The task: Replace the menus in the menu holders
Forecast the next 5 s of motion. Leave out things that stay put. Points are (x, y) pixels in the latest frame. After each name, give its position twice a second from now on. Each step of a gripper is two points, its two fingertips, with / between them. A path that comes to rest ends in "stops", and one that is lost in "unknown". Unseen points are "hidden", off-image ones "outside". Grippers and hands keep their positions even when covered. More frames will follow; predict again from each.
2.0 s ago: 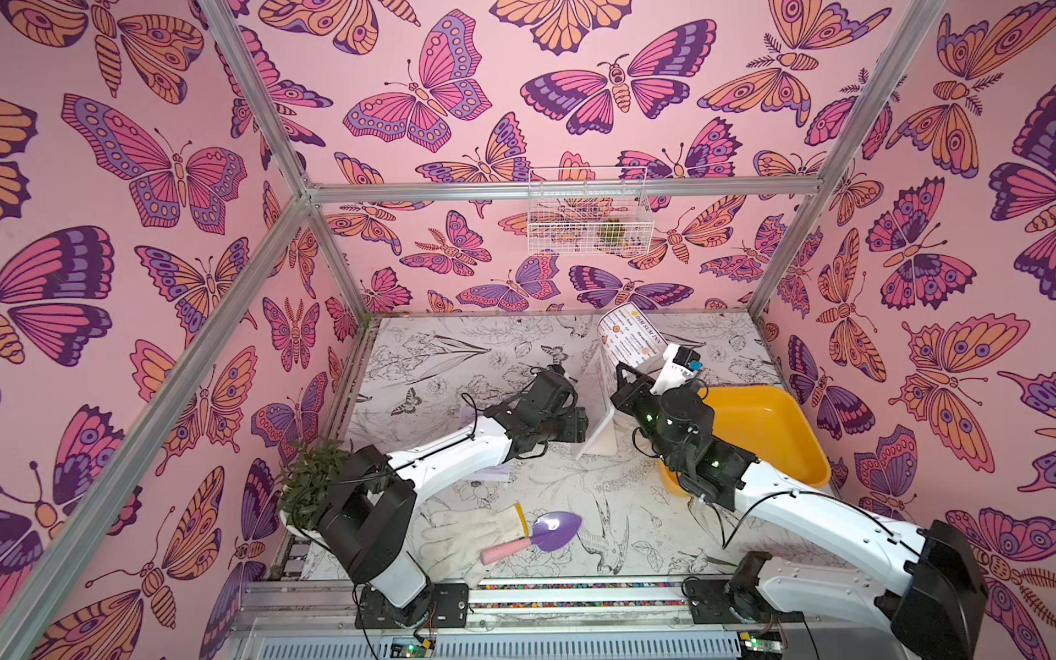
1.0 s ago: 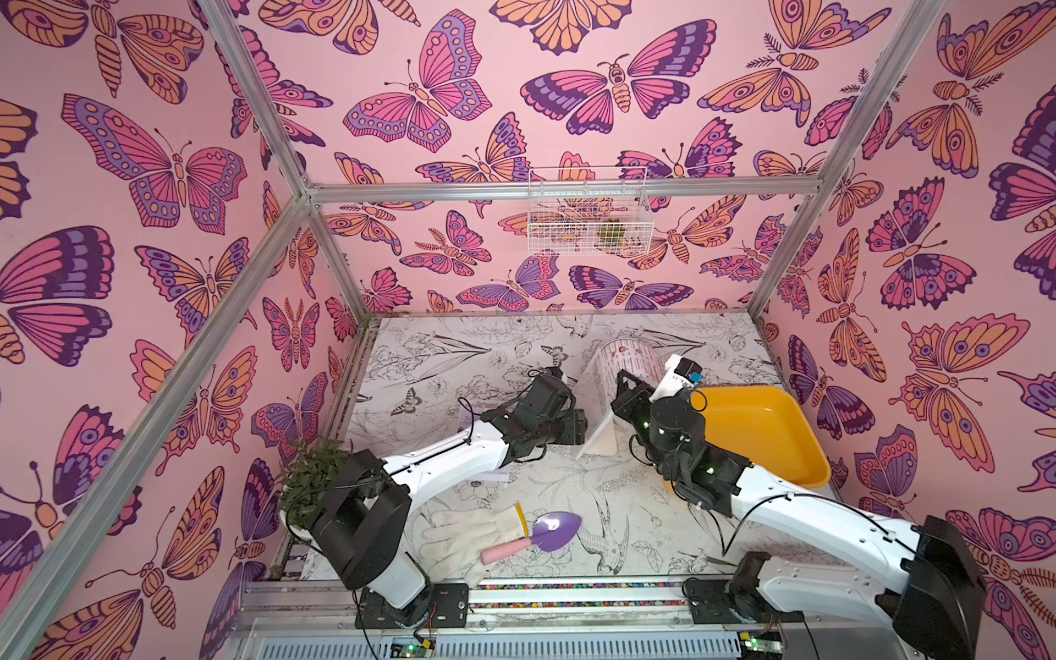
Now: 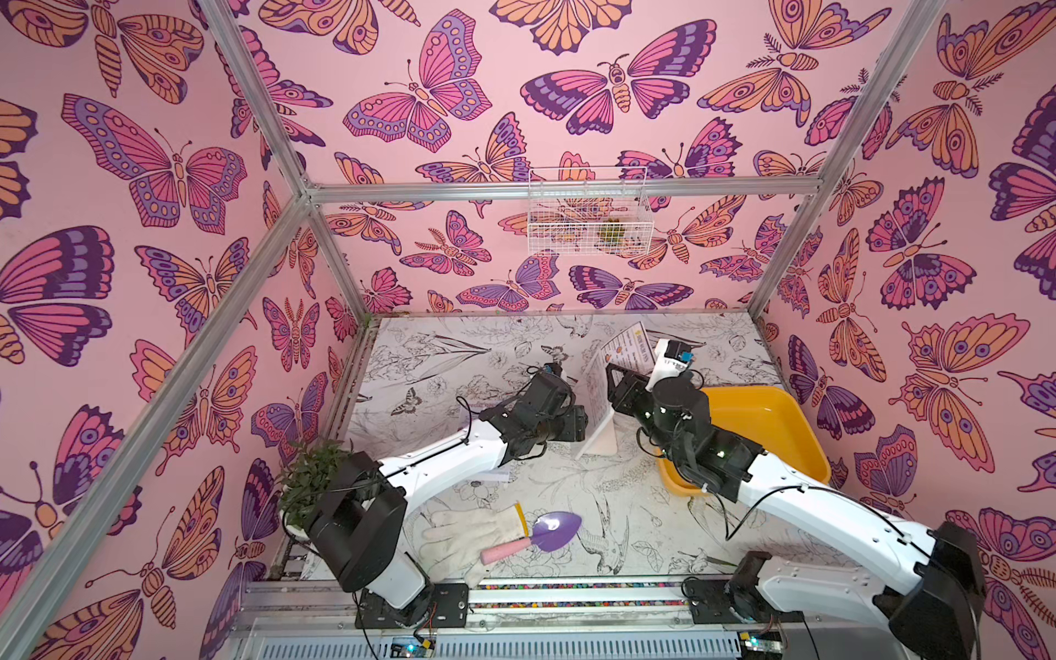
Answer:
white printed menu sheet: (625, 361) (617, 360) (615, 370) (614, 368) (615, 370) (615, 370) (610, 371) (609, 372) (609, 374) (605, 380) (599, 388)

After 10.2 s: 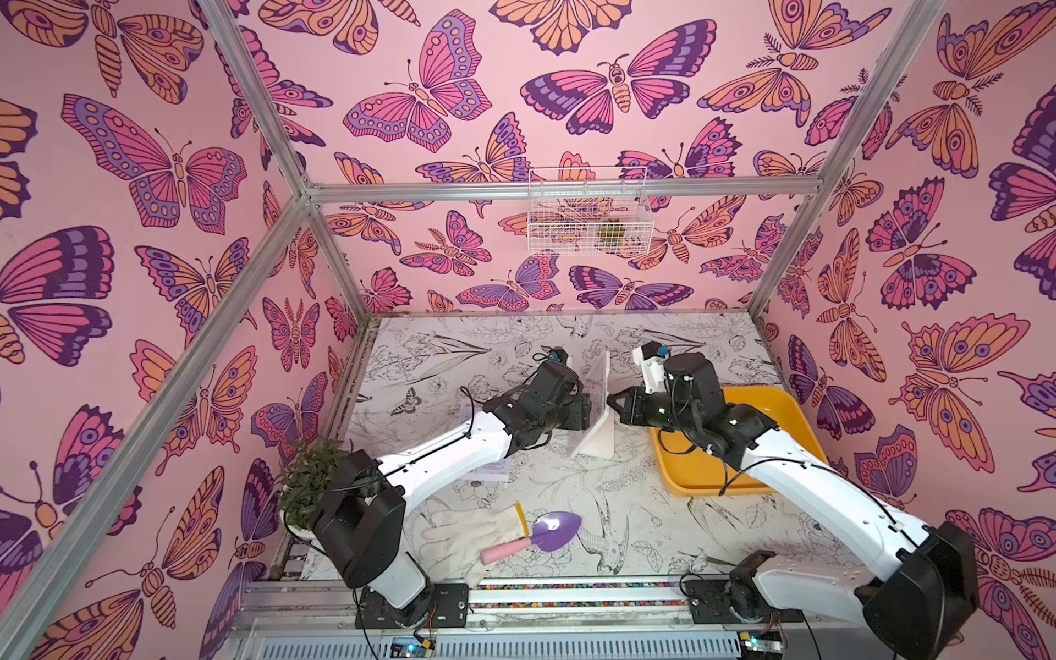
white printed menu sheet: (597, 403) (597, 403) (598, 403) (603, 404) (606, 398) (606, 388) (606, 377) (608, 371) (615, 368) stops
clear acrylic menu holder: (596, 408) (596, 408) (598, 408) (603, 408) (606, 401) (606, 391) (606, 380) (608, 374) (615, 370) stops
robot's left gripper: (560, 404)/(590, 406) (563, 406)/(592, 408) (563, 406)/(592, 408) (572, 409)/(602, 413) (577, 411)/(607, 415) (540, 396)/(572, 396) (540, 396)/(571, 396) (539, 398)/(569, 399) (539, 395)/(569, 395) (536, 394)/(566, 395) (478, 387)/(519, 385)
robot's right gripper: (608, 400)/(608, 400) (606, 400)/(607, 400) (604, 401)/(605, 401) (622, 389)/(636, 391) (625, 428)/(649, 430) (625, 411)/(647, 411) (619, 379)/(642, 377) (623, 369)/(651, 365) (638, 372)/(667, 370) (639, 361)/(667, 360) (688, 370)/(729, 377)

